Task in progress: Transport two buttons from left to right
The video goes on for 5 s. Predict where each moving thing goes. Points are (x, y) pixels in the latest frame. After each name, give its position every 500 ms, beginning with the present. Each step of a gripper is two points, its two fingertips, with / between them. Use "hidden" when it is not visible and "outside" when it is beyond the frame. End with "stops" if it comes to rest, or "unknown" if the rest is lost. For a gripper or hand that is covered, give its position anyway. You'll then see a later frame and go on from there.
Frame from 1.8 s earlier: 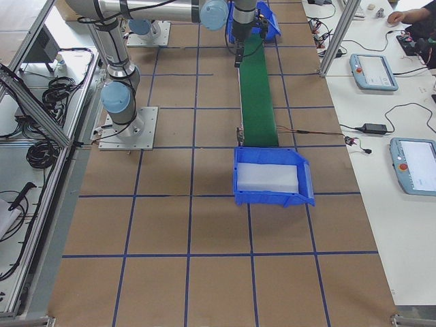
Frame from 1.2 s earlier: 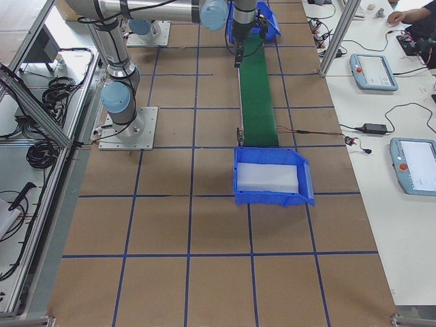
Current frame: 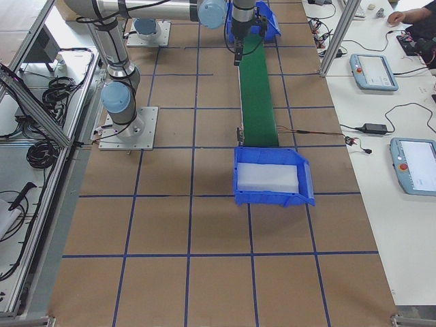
left gripper: (236, 65)/(236, 58) (236, 65)/(236, 58) (236, 65)/(236, 58) (236, 65)/(236, 58) (238, 63)/(238, 55) (241, 60)/(240, 53) (243, 59)/(242, 51) (243, 60)/(243, 52) stops
right gripper: (249, 36)/(249, 32) (249, 36)/(249, 32) (249, 36)/(249, 32) (249, 36)/(249, 32) (250, 32)/(250, 28) (251, 29)/(251, 25) (251, 27)/(251, 22) (252, 29)/(252, 25) (252, 31)/(252, 27) stops

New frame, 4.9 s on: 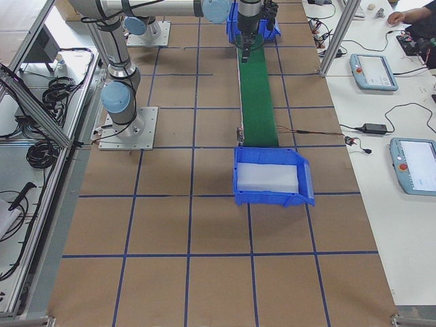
left gripper: (245, 62)/(244, 55) (245, 62)/(244, 55) (245, 62)/(244, 55) (246, 63)/(244, 55) (249, 65)/(242, 57) (255, 69)/(240, 60) (260, 76)/(240, 69) (264, 87)/(244, 83) (267, 97)/(247, 96) (268, 104)/(248, 104) (268, 105)/(248, 104)
right gripper: (253, 34)/(253, 30) (253, 31)/(253, 26) (254, 23)/(254, 19) outside outside outside outside outside (259, 16)/(259, 12) (255, 17)/(255, 13) (254, 24)/(254, 19)

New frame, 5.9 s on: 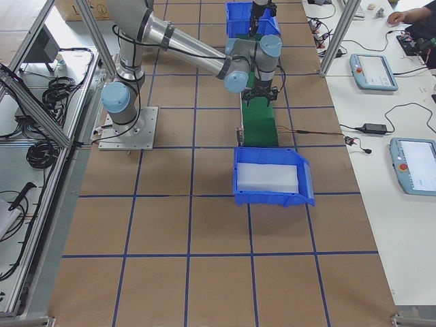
right gripper: (252, 36)/(252, 31) (253, 33)/(253, 27) (254, 29)/(254, 23) outside outside outside outside outside outside outside outside

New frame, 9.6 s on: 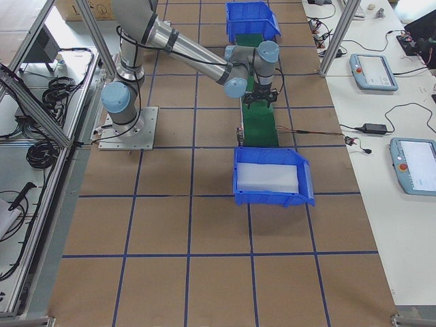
red push button: hidden hidden hidden (259, 101) (259, 103) (259, 105) (260, 106) (260, 107) (261, 114) (264, 135) (267, 155)
left gripper: (268, 108)/(249, 109) (268, 108)/(249, 109) (268, 107)/(249, 108) (268, 107)/(249, 108) (268, 107)/(249, 108) (268, 107)/(249, 108) (267, 108)/(252, 109) (265, 109)/(254, 109) (265, 116)/(256, 116) (269, 136)/(259, 136) (272, 156)/(261, 156)

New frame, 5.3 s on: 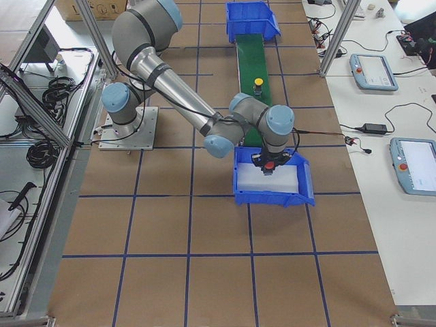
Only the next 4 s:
red push button: (268, 168) (266, 179) (264, 186) stops
yellow push button: (258, 87) (259, 88) (259, 90) (259, 93) (259, 95) (259, 97) (259, 99) (259, 102) (259, 105)
left gripper: (274, 170)/(263, 170) (271, 180)/(260, 180) (271, 188)/(257, 188) (273, 182)/(253, 184) (274, 161)/(253, 161) (275, 139)/(253, 139) (275, 122)/(253, 122) (274, 119)/(253, 119) (273, 116)/(252, 116)

